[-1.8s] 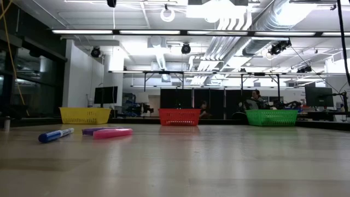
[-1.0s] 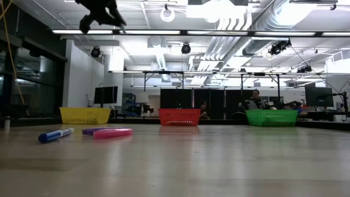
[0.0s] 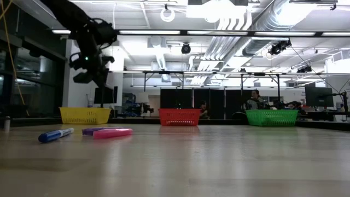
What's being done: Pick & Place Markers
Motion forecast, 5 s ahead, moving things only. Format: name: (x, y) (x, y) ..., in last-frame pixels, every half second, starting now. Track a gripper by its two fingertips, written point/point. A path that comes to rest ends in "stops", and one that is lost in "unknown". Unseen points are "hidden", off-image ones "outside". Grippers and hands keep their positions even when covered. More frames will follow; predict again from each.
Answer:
robot's left gripper: (103, 87)/(104, 86) (98, 102)/(98, 101) (95, 113)/(96, 112) (97, 113)/(98, 112) (100, 109)/(101, 107) (101, 109)/(102, 108) (104, 108)/(106, 106) (103, 109)/(109, 103) (123, 95)/(128, 87) (122, 99)/(126, 93) (122, 103)/(125, 100)

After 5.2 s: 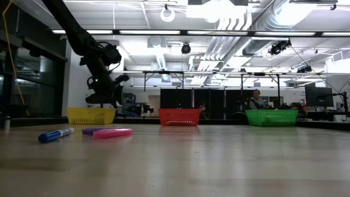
purple marker: (102, 131) (102, 131) (102, 131) (102, 131) (102, 131) (102, 131) (102, 131) (102, 131) (108, 131) (111, 131) (113, 130)
robot's left gripper: (117, 106)/(121, 103) (117, 107)/(121, 104) (115, 105)/(120, 103) (120, 92)/(124, 89) (116, 74)/(121, 71) (98, 68)/(104, 65) (81, 71)/(89, 67) (59, 99)/(72, 98) (46, 129)/(77, 129) (46, 138)/(69, 138) (34, 142)/(53, 141)

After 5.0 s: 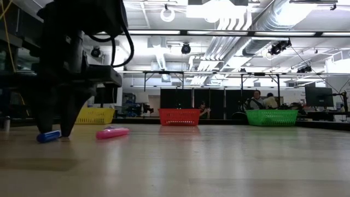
blue and white marker: (54, 135) (47, 135) (49, 134) (62, 127) (90, 101) (107, 82) (101, 89) (98, 99) (98, 101) (102, 100) (108, 98)
robot's left gripper: (34, 142)/(53, 141) (39, 142)/(46, 142) (44, 142)/(47, 142) (66, 126)/(68, 126) (86, 106)/(87, 106) (112, 77)/(112, 77) (98, 87)/(98, 87) (97, 99)/(97, 99) (97, 100)/(97, 100) (98, 100)/(98, 100) (107, 97)/(106, 97)
robot's right gripper: outside outside outside outside outside outside stops

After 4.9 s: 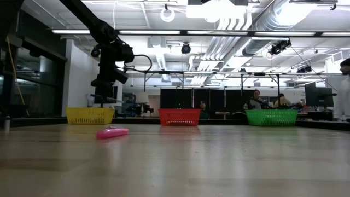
blue and white marker: (107, 99) (111, 98) (99, 100) (92, 102) (90, 102) (90, 108) (90, 115) (90, 120) stops
robot's left gripper: (105, 97)/(105, 98) (109, 97)/(108, 97) (97, 99)/(96, 99) (91, 101)/(91, 101) (89, 101)/(89, 101) (91, 101)/(89, 101) (96, 100)/(94, 100) (120, 79)/(119, 80) (137, 66)/(137, 68) (135, 74)/(136, 75) (122, 74)/(124, 74)
robot's right gripper: outside/(201, 1) outside/(201, 1) (200, 0)/(202, 3) (200, 2)/(202, 5) (200, 2)/(202, 5) (200, 2)/(202, 5) (201, 2)/(202, 5) (200, 2)/(202, 5) (200, 2)/(201, 4) (211, 9)/(212, 11) (224, 0)/(221, 6)

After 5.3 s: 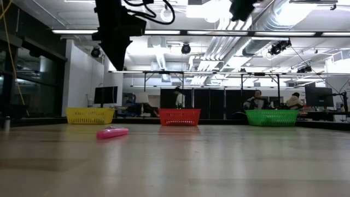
robot's left gripper: (119, 69)/(120, 70) (111, 81)/(113, 81) (110, 83)/(113, 83) (113, 83)/(115, 82) (112, 83)/(116, 82) (112, 95)/(116, 94) (119, 107)/(124, 105) (116, 112)/(130, 108) (111, 129)/(125, 127) (109, 135)/(123, 134) (109, 137)/(119, 138)
robot's right gripper: (235, 11)/(231, 17) (255, 25)/(252, 34) (269, 22)/(264, 31) (270, 31)/(266, 40) (269, 43)/(266, 51) (272, 58)/(268, 64) (271, 60)/(268, 66) stops

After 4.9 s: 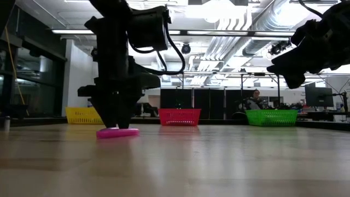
purple marker: (116, 131) (116, 131) (116, 131) (118, 131) (138, 114) (162, 88) (167, 78) (172, 79) (180, 89) (183, 92) (183, 92)
robot's left gripper: (108, 140)/(118, 141) (103, 143)/(114, 144) (102, 144)/(112, 145) (106, 145)/(109, 145) (128, 122)/(130, 123) (167, 87)/(167, 87) (170, 76)/(170, 76) (174, 78)/(175, 78) (182, 91)/(182, 91) (187, 91)/(187, 91) (181, 92)/(181, 93)

